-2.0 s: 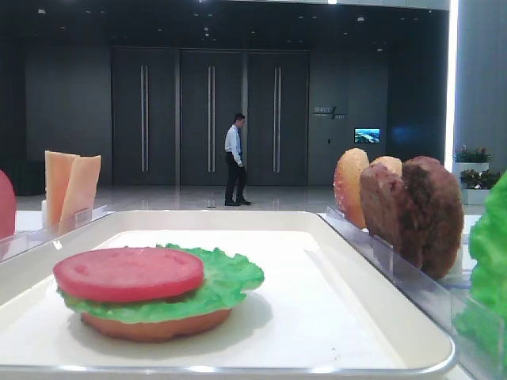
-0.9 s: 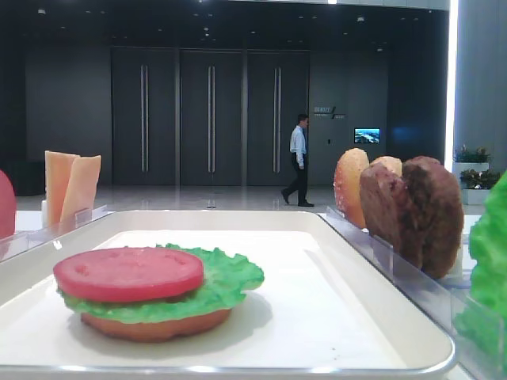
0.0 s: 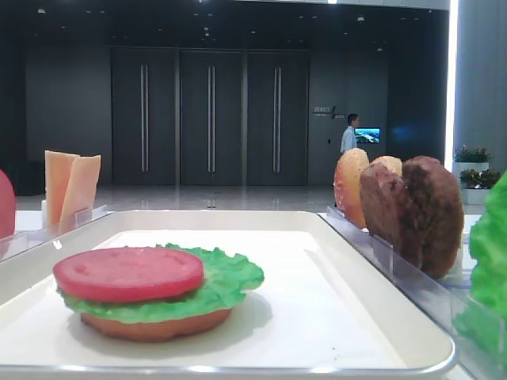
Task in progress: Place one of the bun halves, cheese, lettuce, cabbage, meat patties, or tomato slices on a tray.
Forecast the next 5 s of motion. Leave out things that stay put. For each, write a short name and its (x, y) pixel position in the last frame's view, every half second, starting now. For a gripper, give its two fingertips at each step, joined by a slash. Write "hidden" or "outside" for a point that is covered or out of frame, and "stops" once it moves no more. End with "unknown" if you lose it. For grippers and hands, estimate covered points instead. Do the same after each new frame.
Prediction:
brown meat patty: (391, 217) (391, 217) (391, 217) (391, 217) (391, 217) (391, 217) (391, 217) (391, 217) (392, 217) (399, 192) (403, 50)
black robot gripper: outside outside outside (361, 61)/(451, 68) (319, 100)/(406, 106) (317, 134)/(404, 141) (328, 149)/(414, 161) (328, 201)/(412, 202) (349, 208)/(408, 206) (381, 203)/(415, 199) outside

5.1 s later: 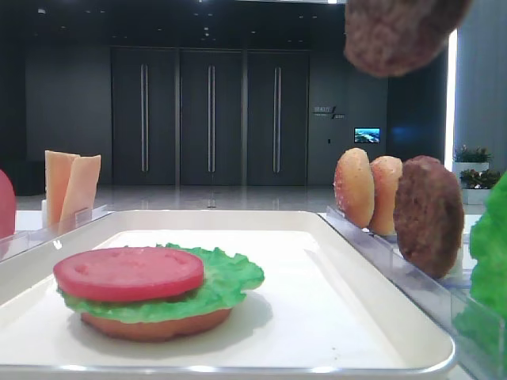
brown meat patty: (404, 16) (280, 2) (125, 5) (183, 41) (154, 137) (145, 166) (136, 189) (134, 185) (131, 182) (128, 182) (122, 199)
black robot gripper: outside outside outside outside (173, 101)/(191, 138) (162, 130)/(183, 163) (152, 152)/(176, 181) (150, 148)/(175, 177) (148, 145)/(174, 173) (146, 144)/(172, 172) (142, 161)/(170, 191)

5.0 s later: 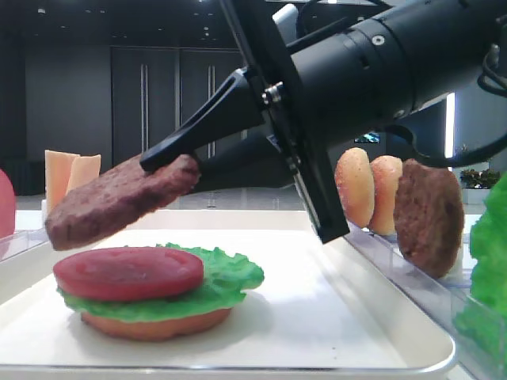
brown meat patty: (122, 200) (133, 207) (142, 214) (150, 223) (157, 231) (159, 242) (162, 253) stops
black robot gripper: (142, 162)/(170, 192) (151, 171)/(179, 200) (159, 179)/(186, 206) (153, 170)/(191, 221) (150, 149)/(203, 234) (171, 135)/(229, 211) (185, 123)/(246, 192) outside outside outside outside

